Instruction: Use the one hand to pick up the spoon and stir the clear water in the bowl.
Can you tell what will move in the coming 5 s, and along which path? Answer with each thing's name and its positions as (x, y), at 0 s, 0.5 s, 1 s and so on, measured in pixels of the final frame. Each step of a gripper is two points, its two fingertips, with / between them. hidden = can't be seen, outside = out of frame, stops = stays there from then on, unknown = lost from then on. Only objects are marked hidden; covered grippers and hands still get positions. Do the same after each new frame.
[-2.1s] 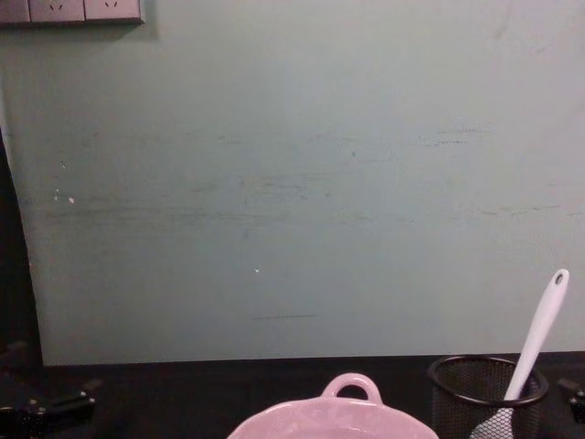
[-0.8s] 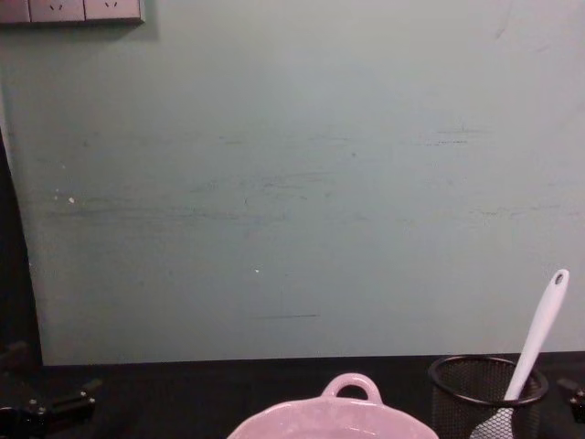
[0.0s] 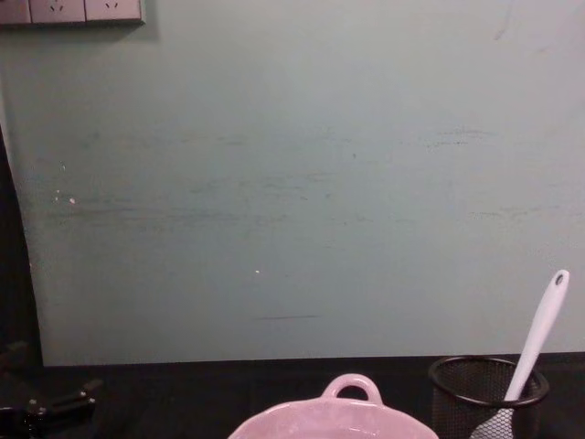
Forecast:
white silicone spatula: (517, 382) (517, 382) (517, 382) (517, 382) (518, 382) (518, 366) (510, 310) (499, 259) (492, 226) (492, 221) (446, 235)
robot's right gripper: outside (553, 298)/outside (531, 275)/(582, 302) (517, 275)/(556, 306) (528, 280)/(548, 296) (536, 273)/(542, 277) (505, 199)/(512, 200) (473, 119)/(480, 119) (464, 100)/(471, 101) (466, 102)/(472, 102) (449, 109)/(455, 109)

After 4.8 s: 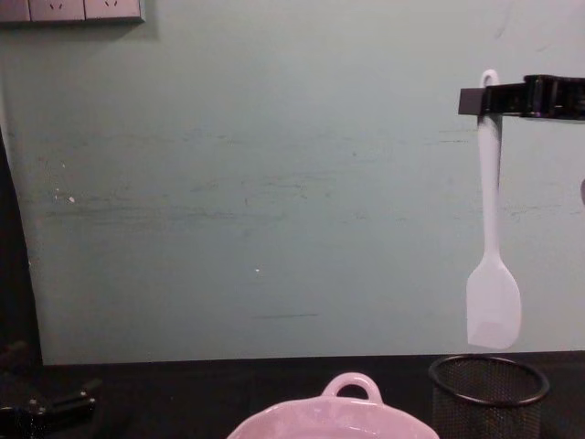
white silicone spatula: (492, 221) (377, 256) (311, 316) (305, 365) (316, 364) (331, 357) (345, 370) (297, 371) (304, 359) (351, 360) (321, 372)
robot's right gripper: (466, 102)/(473, 103) (361, 133)/(368, 133) (288, 198)/(295, 197) (282, 257)/(289, 255) (273, 252)/(280, 250) (320, 242)/(327, 241) (336, 256)/(343, 255) (272, 267)/(279, 266) (280, 248)/(286, 247) (346, 248)/(353, 247) (325, 269)/(331, 268)

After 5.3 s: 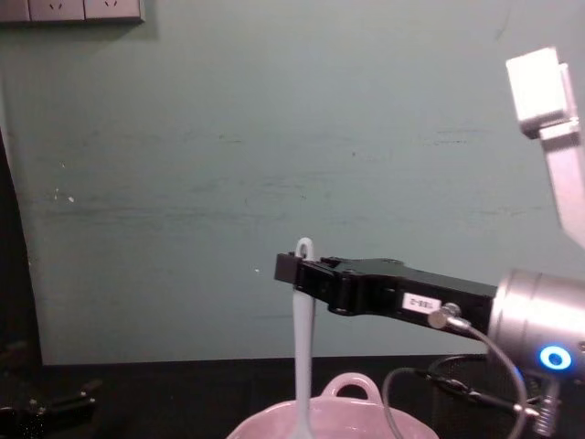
white silicone spatula: (303, 380) (312, 363) (356, 364) (353, 366) (315, 361) (294, 361) (300, 368) (306, 376) (300, 368) (301, 359) (324, 364)
robot's right gripper: (286, 266)/(293, 264) (286, 253)/(292, 251) (342, 246)/(349, 245) (335, 264)/(342, 262) (261, 264)/(268, 262) (293, 242)/(299, 241) (347, 251)/(353, 249) (319, 262)/(325, 261) (268, 260)/(274, 259) (293, 239)/(299, 238) (339, 250)/(346, 249)

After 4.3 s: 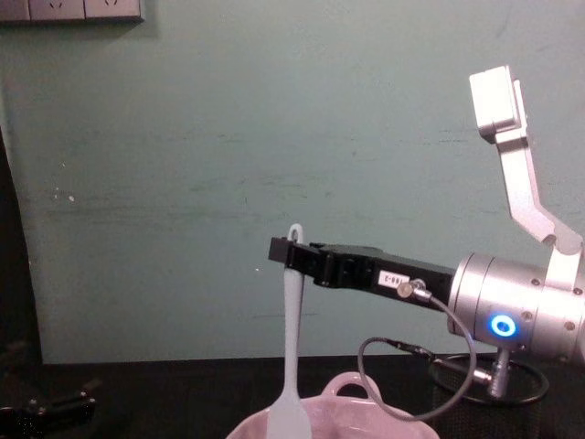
white silicone spatula: (292, 357) (315, 362) (338, 368) (287, 363) (335, 353) (367, 361) (309, 385) (290, 371) (346, 360) (347, 366) (308, 348)
robot's right gripper: (277, 247)/(283, 246) (329, 244)/(335, 243) (321, 253)/(327, 252) (269, 250)/(276, 249) (317, 243)/(324, 242) (349, 249)/(356, 248) (285, 271)/(292, 270) (264, 266)/(271, 264) (330, 252)/(336, 251) (327, 253)/(333, 251) (288, 228)/(296, 226)

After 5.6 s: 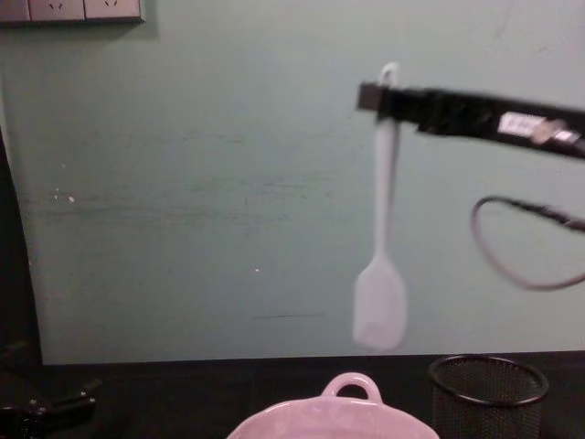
white silicone spatula: (384, 219) (490, 228) (490, 278) (491, 328) (493, 370) (505, 377) stops
robot's right gripper: (369, 94)/(376, 94) (476, 110)/(483, 109) (485, 185)/(492, 185) (487, 242)/(493, 243) (503, 258)/(509, 261) (506, 271)/(527, 280) (506, 293)/(550, 315) (554, 317)/outside (583, 354)/outside (551, 367)/outside (549, 372)/outside

